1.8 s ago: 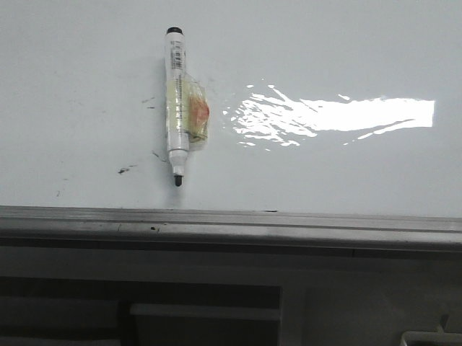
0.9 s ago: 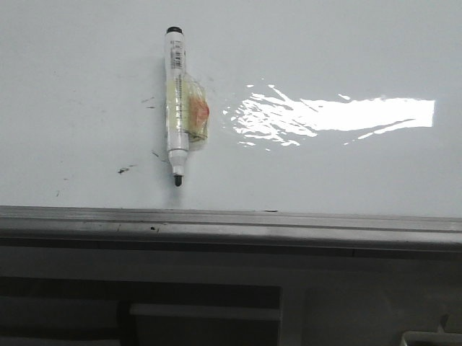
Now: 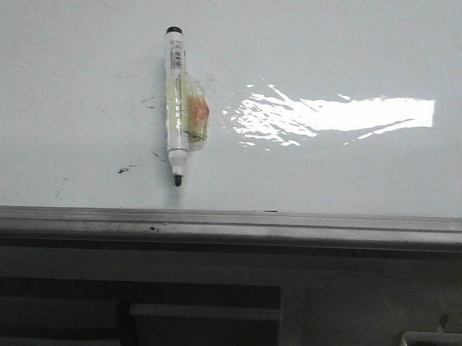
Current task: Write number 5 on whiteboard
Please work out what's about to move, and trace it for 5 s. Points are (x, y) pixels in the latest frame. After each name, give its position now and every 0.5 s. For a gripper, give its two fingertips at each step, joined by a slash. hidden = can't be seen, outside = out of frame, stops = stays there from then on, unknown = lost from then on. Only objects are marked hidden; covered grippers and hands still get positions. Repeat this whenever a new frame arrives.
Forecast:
white marker with taped red magnet: (178, 107) (178, 107) (178, 107) (178, 107) (178, 107) (178, 107) (178, 110) (166, 92) (159, 77) (168, 75) (177, 81)
left gripper: outside outside outside outside outside (174, 92)/(118, 114) (187, 134)/(149, 151) (160, 139)/(137, 133) (140, 141)/(128, 118) (147, 133)/(135, 111) (152, 133)/(138, 110)
right gripper: outside outside outside outside outside outside outside outside outside (126, 115)/(119, 83) (140, 108)/(130, 78)

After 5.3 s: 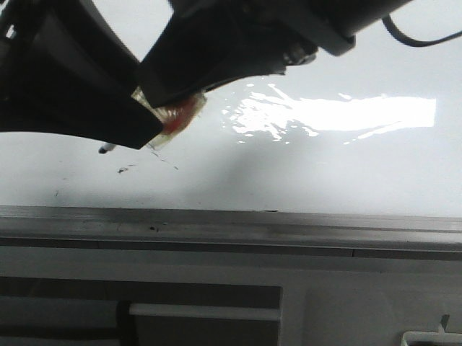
white marker with taped red magnet: (182, 88) (244, 4) (297, 9) (305, 29) (318, 55) (338, 71) (361, 98) (315, 74) (306, 10) (310, 27) (311, 35)
right gripper: (153, 101)/(141, 74) outside outside (290, 38)/(278, 17) (303, 65)/(291, 43) (324, 81)/(311, 59) (348, 107)/(336, 84) (309, 133)/(297, 110) outside (296, 34)/(284, 12) (296, 41)/(286, 19)

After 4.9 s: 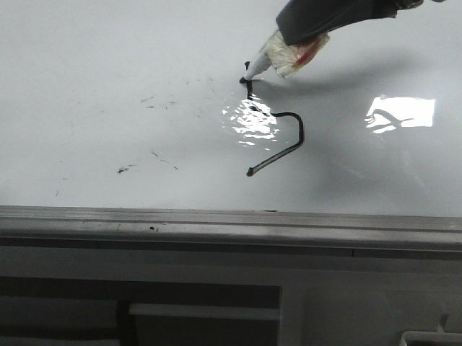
white marker with taped red magnet: (303, 36) (341, 30) (320, 7) (280, 5) (241, 8) (212, 15) (183, 21) (147, 36) (146, 79) (148, 87) (155, 100)
left gripper: outside outside outside outside (199, 38)/(179, 23) (194, 61)/(167, 45) (189, 84)/(155, 66) (172, 100)/(131, 87) (173, 128)/(141, 126) (177, 130)/(152, 137) (193, 122)/(150, 135)
right gripper: (288, 42)/(278, 20) (326, 37)/(316, 15) outside outside outside outside outside outside outside outside outside

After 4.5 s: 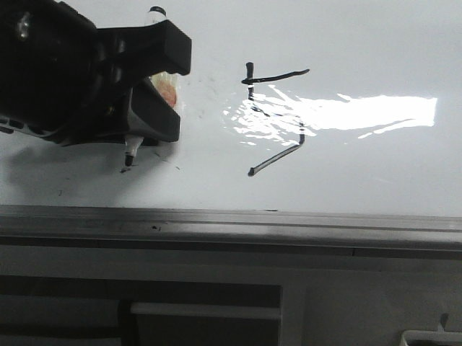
white marker with taped red magnet: (148, 86) (155, 100) (162, 114) (164, 120) stops
left gripper: (177, 130)/(152, 137) (193, 122)/(150, 135) (209, 115)/(149, 132) outside outside outside outside outside outside outside outside

